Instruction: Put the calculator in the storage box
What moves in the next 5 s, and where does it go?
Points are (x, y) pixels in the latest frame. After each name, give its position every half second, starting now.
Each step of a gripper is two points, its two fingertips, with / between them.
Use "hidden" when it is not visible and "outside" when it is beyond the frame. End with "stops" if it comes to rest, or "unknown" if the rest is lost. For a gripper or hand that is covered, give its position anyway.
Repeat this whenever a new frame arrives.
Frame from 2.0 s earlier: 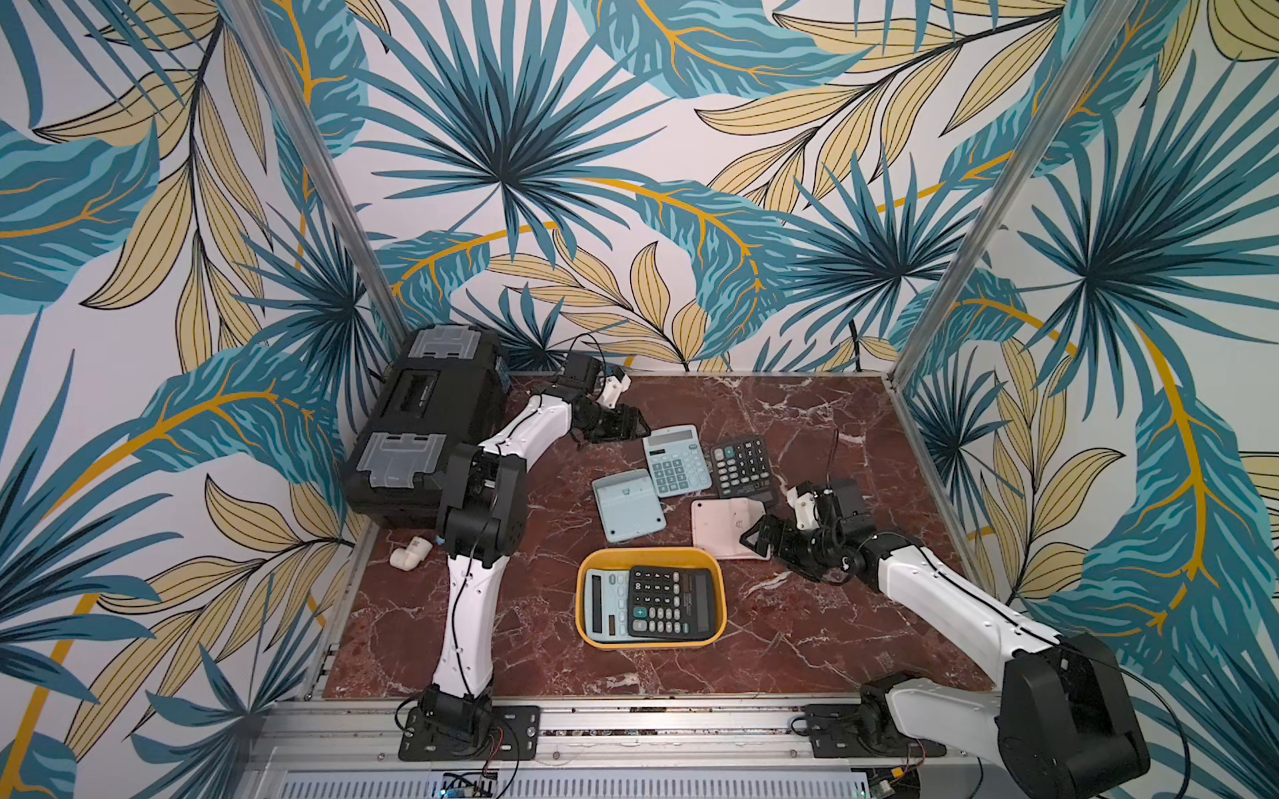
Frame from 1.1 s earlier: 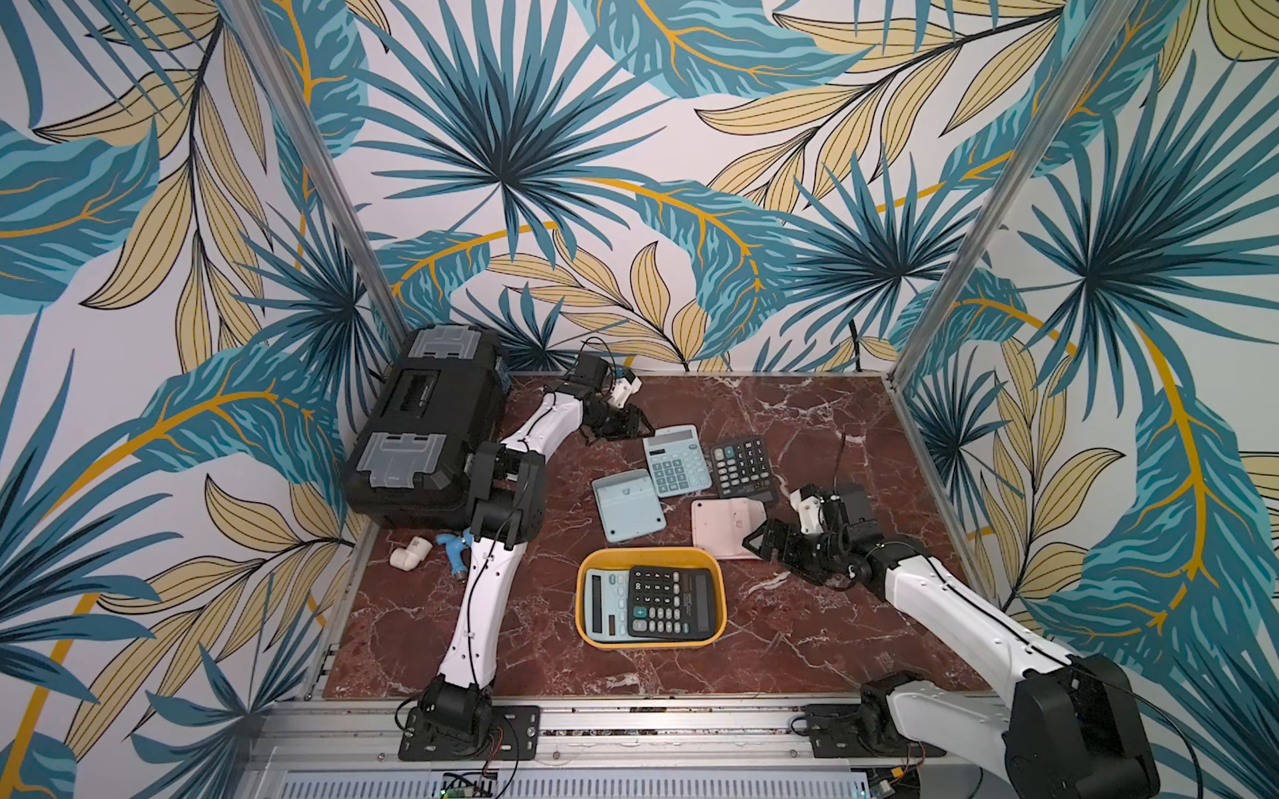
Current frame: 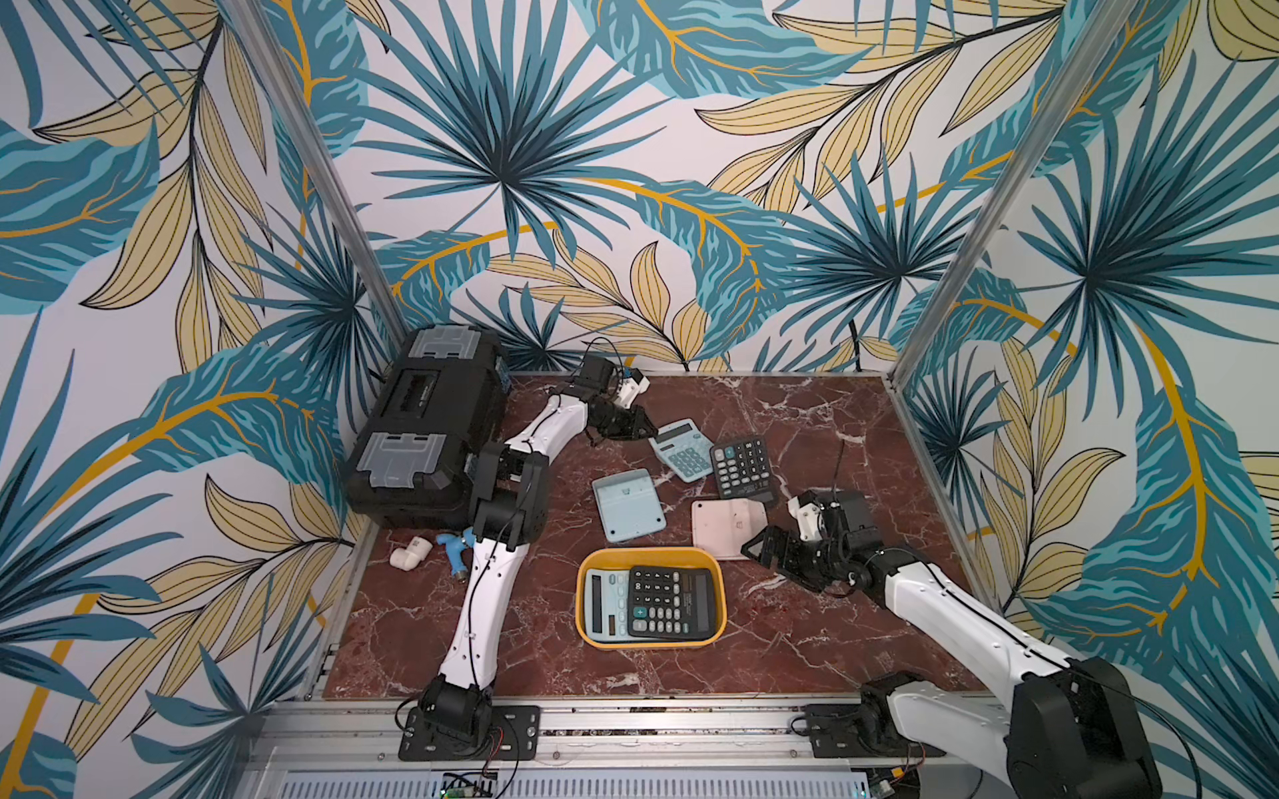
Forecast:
light blue calculator: (683, 451) (679, 449) (658, 442) (648, 436) (646, 439) (655, 457) (665, 475) (668, 479) (669, 479) (671, 481) (672, 491)
left gripper: (659, 433)/(653, 437) (655, 433)/(649, 437) (630, 429)/(625, 435) (615, 427)/(611, 433) (609, 437)/(605, 443) (616, 463)/(611, 469) (624, 481)/(620, 487) (626, 485)/(621, 491) (627, 485)/(624, 491) (629, 487)/(623, 495) (625, 493)/(617, 506)
right gripper: (741, 549)/(763, 565) (741, 547)/(763, 565) (743, 543)/(763, 561) (743, 540)/(763, 559) (743, 527)/(765, 548) (733, 499)/(755, 527) (731, 481)/(743, 509) (713, 485)/(723, 507) (701, 487)/(713, 505) (703, 489)/(712, 501) (704, 499)/(712, 509)

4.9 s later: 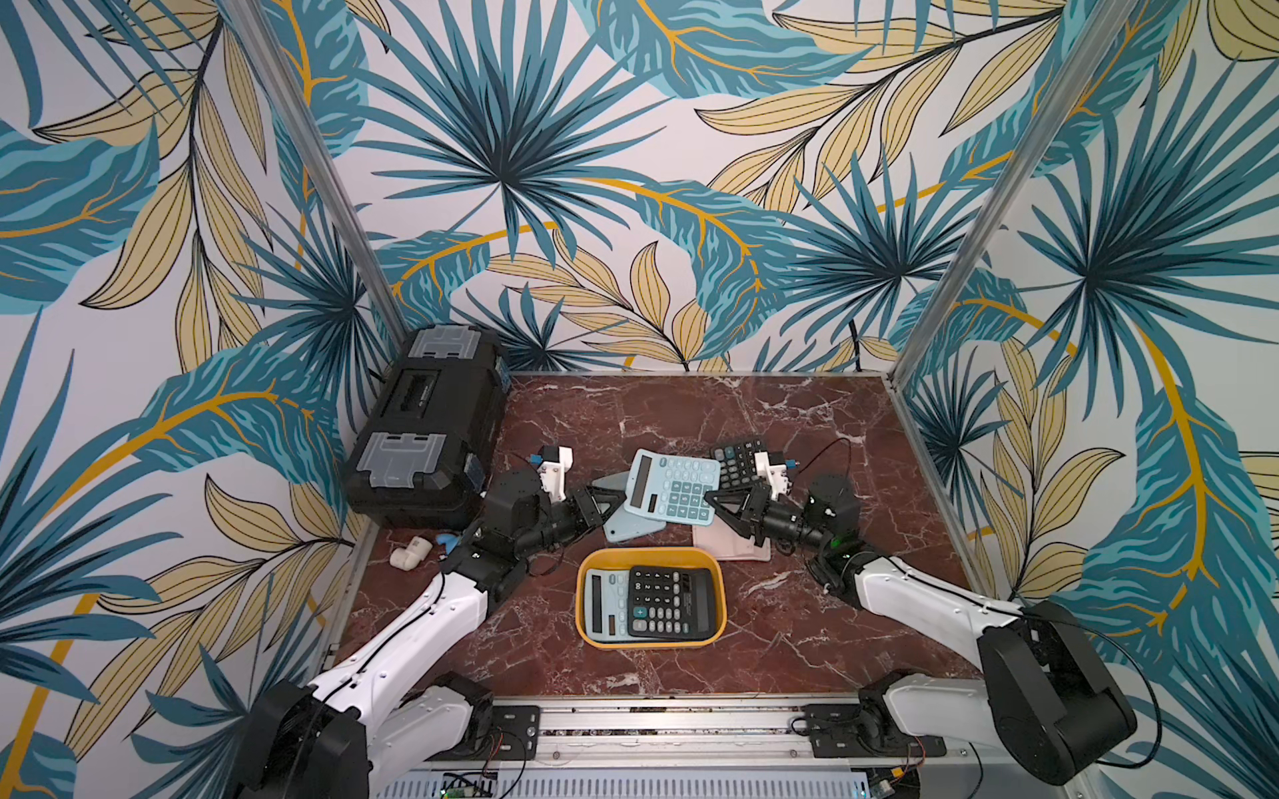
light blue calculator: (671, 487) (675, 507) (658, 545) (641, 574) (634, 584) (628, 591) stops
left gripper: (627, 491)/(620, 503) (614, 500)/(608, 517) (608, 503)/(604, 519) (606, 507)/(602, 523) (605, 509)/(602, 525) (605, 509)/(602, 525) (605, 509)/(602, 525) (606, 510)/(602, 526) (608, 513)/(602, 529) (608, 525)/(601, 542) (611, 522)/(603, 540)
right gripper: (703, 495)/(712, 505) (707, 512)/(715, 522) (688, 544)/(696, 553) (671, 567)/(679, 575) (663, 576)/(671, 584) (657, 583)/(666, 591) (657, 585)/(666, 594) (656, 583)/(668, 594) (654, 576)/(668, 591) (671, 561)/(686, 581) (714, 537)/(731, 563)

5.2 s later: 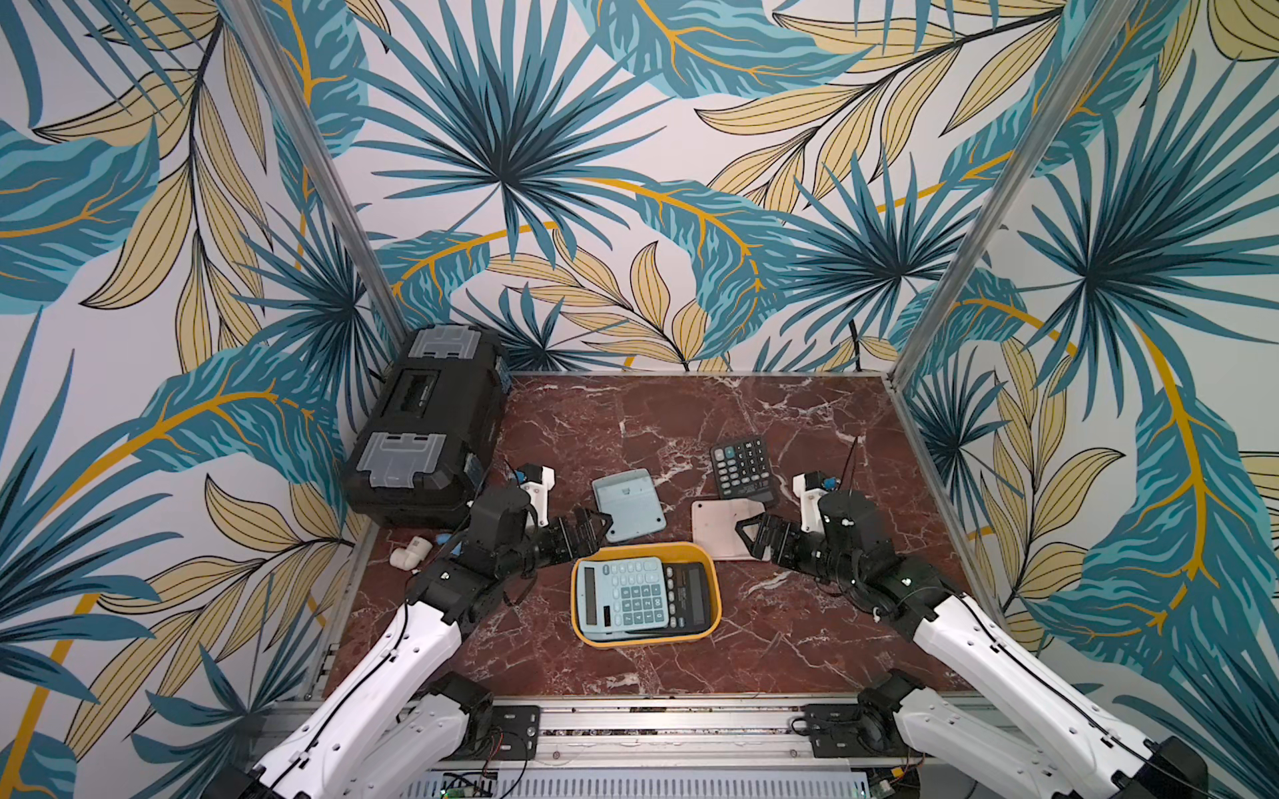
black calculator: (741, 469) (741, 469) (741, 469) (741, 469) (739, 470) (741, 472) (745, 473) (757, 473) (761, 448) (737, 438) (704, 453)
left gripper: (614, 517)/(605, 535) (637, 491)/(627, 507) (675, 449)/(667, 461) (707, 443)/(698, 453) (723, 452)/(713, 460) (725, 456)/(715, 463) (729, 462)/(720, 468) (733, 463)/(725, 469) (732, 444)/(725, 450) (709, 446)/(705, 452) (673, 471)/(667, 477)
right gripper: (735, 525)/(753, 553) (750, 490)/(762, 512) (760, 450)/(767, 470) (765, 440)/(769, 457) (748, 440)/(758, 458) (740, 439)/(756, 461) (748, 444)/(764, 466) (767, 455)/(777, 474) (776, 461)/(786, 477) (779, 469)/(792, 493) (778, 478)/(795, 502)

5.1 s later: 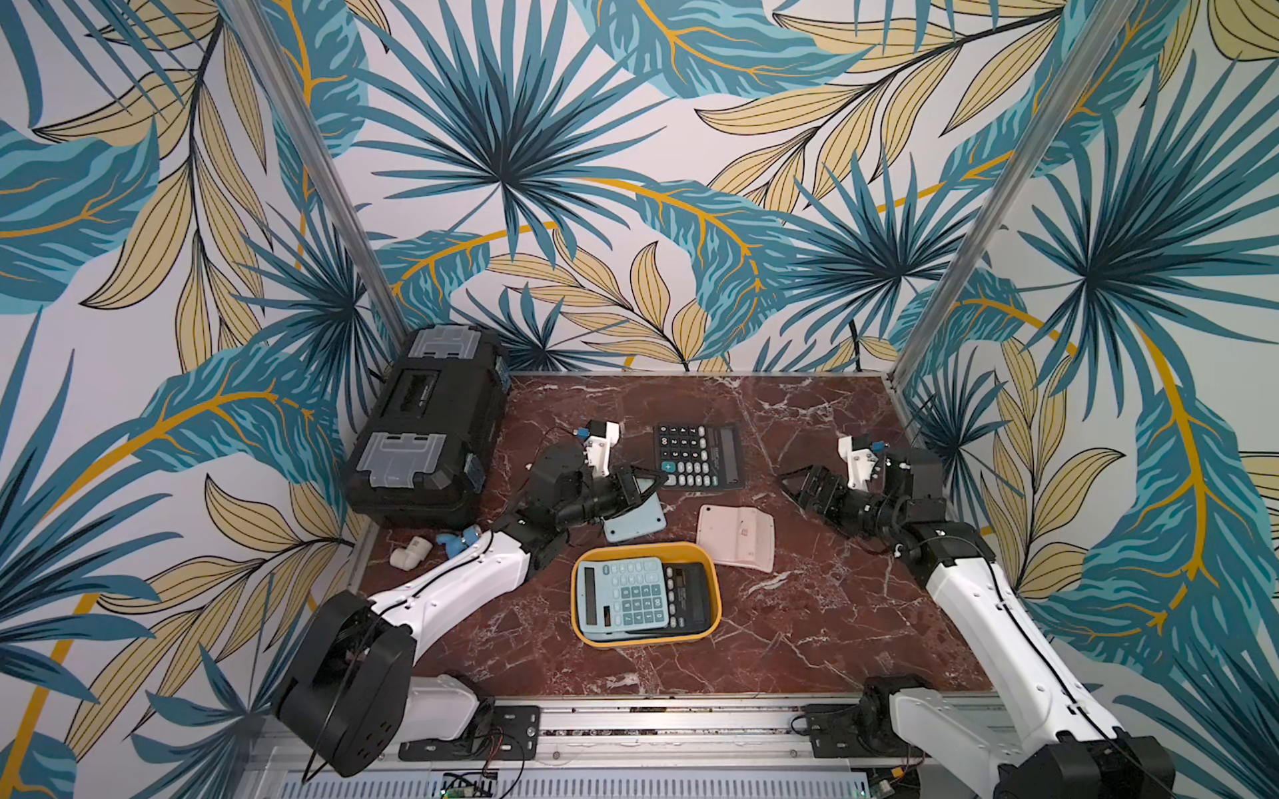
black calculator: (697, 457) (673, 489) (668, 503) (668, 507) (668, 507) (668, 507) (670, 533) (673, 566) (673, 588) stops
left gripper: (665, 477)/(659, 483) (640, 509)/(634, 515) (634, 523)/(628, 529) (633, 527)/(627, 533) (633, 527)/(627, 533) (633, 529)/(627, 535) (629, 529)/(621, 540) (623, 528)/(613, 546) stops
right gripper: (777, 479)/(795, 503) (749, 481)/(767, 507) (729, 489)/(747, 512) (711, 496)/(724, 517) (703, 499)/(715, 517) (701, 501)/(712, 514) (703, 523)/(713, 534) (706, 551)/(714, 560) (705, 571)/(713, 579) stops

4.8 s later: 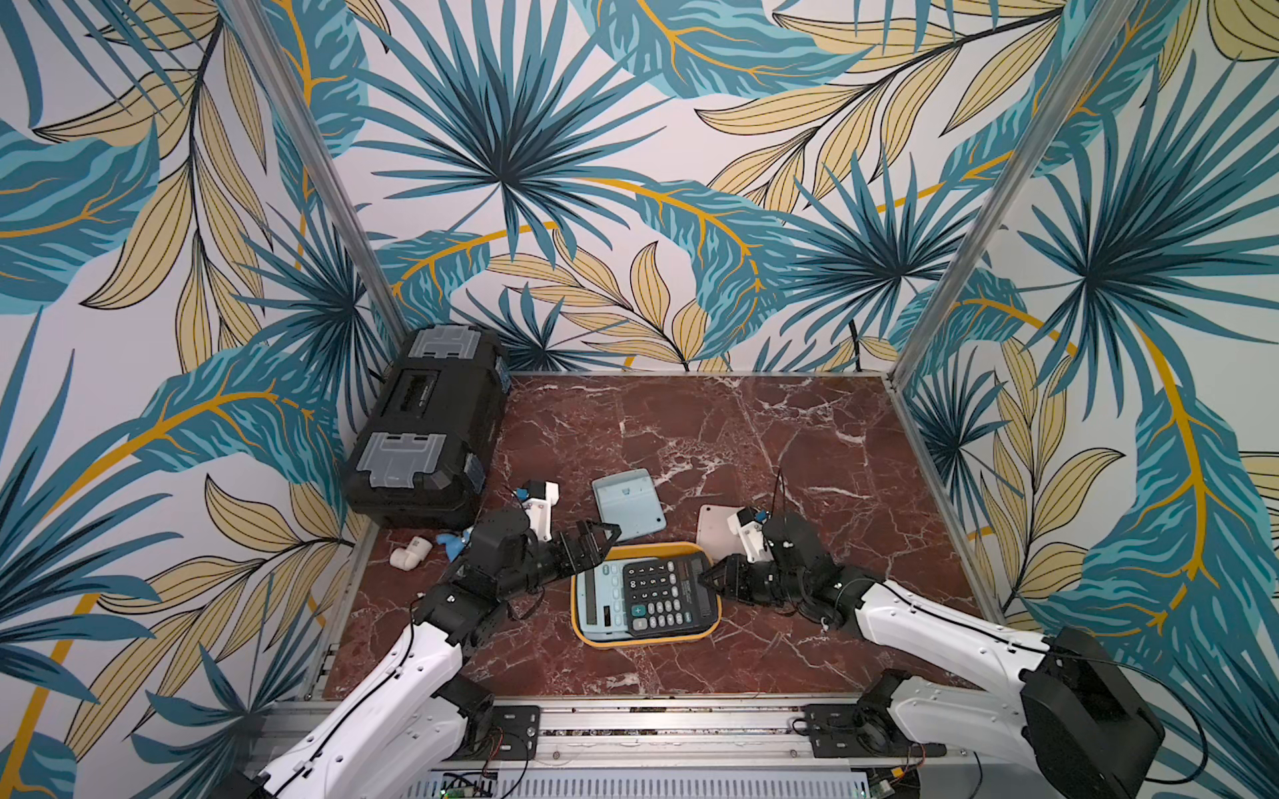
light blue calculator: (627, 505) (627, 505) (627, 505) (627, 505) (627, 505) (627, 505) (629, 505) (639, 502) (643, 489) (640, 476) (636, 489)
left gripper: (620, 527)/(608, 549) (620, 525)/(608, 547) (616, 521)/(605, 541) (612, 512)/(604, 530) (608, 503)/(602, 519) (613, 496)/(602, 511) (620, 483)/(605, 501) (621, 485)/(612, 494) (624, 471)/(616, 478) (619, 456)/(613, 463) (612, 465)/(606, 472)
right gripper: (699, 577)/(707, 585) (707, 573)/(715, 587) (701, 565)/(713, 583) (699, 549)/(715, 568) (699, 531)/(717, 551) (700, 529)/(718, 548) (701, 525)/(719, 543) (699, 521)/(719, 539) (698, 521)/(718, 543) (693, 521)/(713, 552) (671, 541)/(693, 574)

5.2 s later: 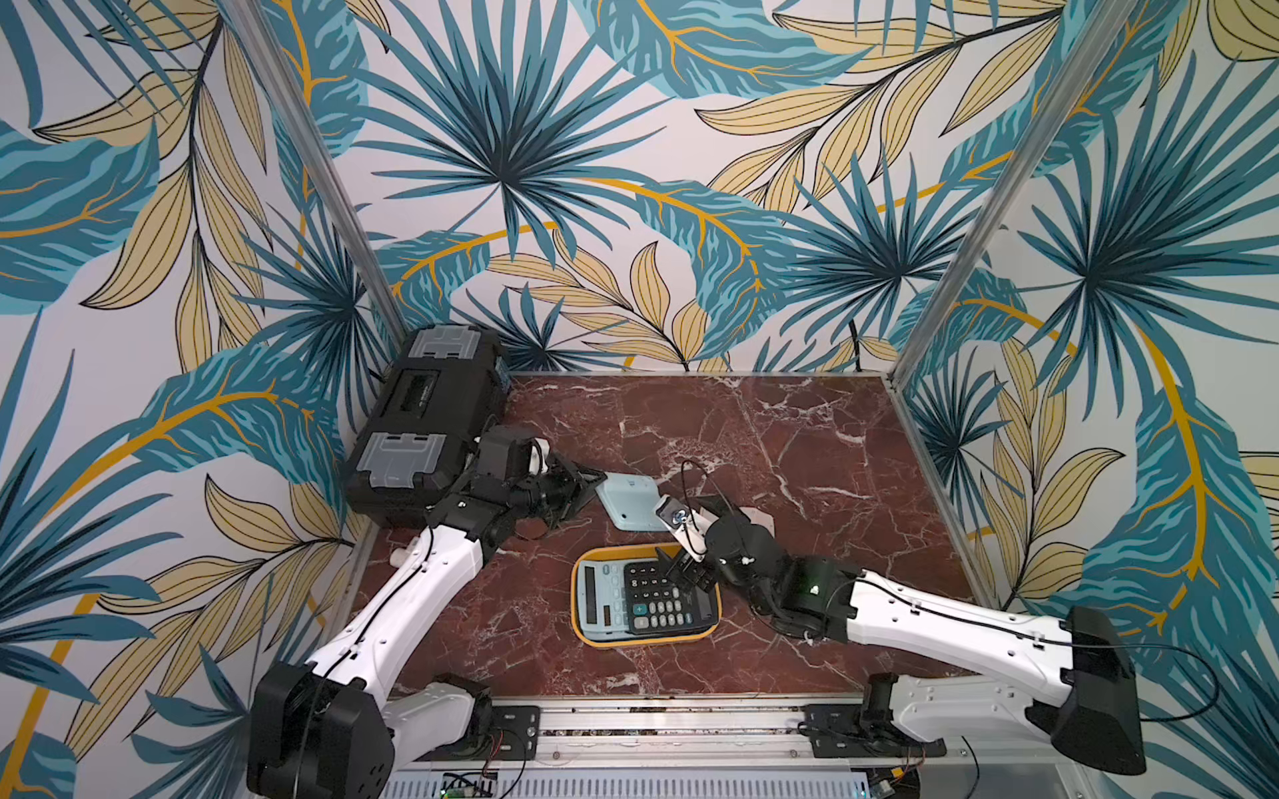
light blue calculator: (633, 501) (622, 489) (610, 477) (604, 469) (602, 469) (599, 469) (595, 468) (592, 466) (598, 456) (611, 437) (643, 449)
left gripper: (608, 475)/(602, 481) (606, 479)/(598, 487) (604, 483)/(595, 492) (602, 476)/(591, 490) (602, 449)/(589, 468) (605, 429)/(591, 446) (599, 432)/(586, 447) (596, 438)/(582, 454) (594, 439)/(581, 457) (592, 433)/(580, 455) (598, 423)/(583, 449)
right gripper: (658, 553)/(681, 587) (647, 556)/(670, 588) (636, 559)/(658, 589) (641, 540)/(663, 570) (651, 495)/(668, 528) (633, 473)/(645, 497) (616, 467)/(630, 484) (607, 470)/(620, 482) (615, 462)/(625, 471) (633, 443)/(639, 451) (669, 447)/(677, 455)

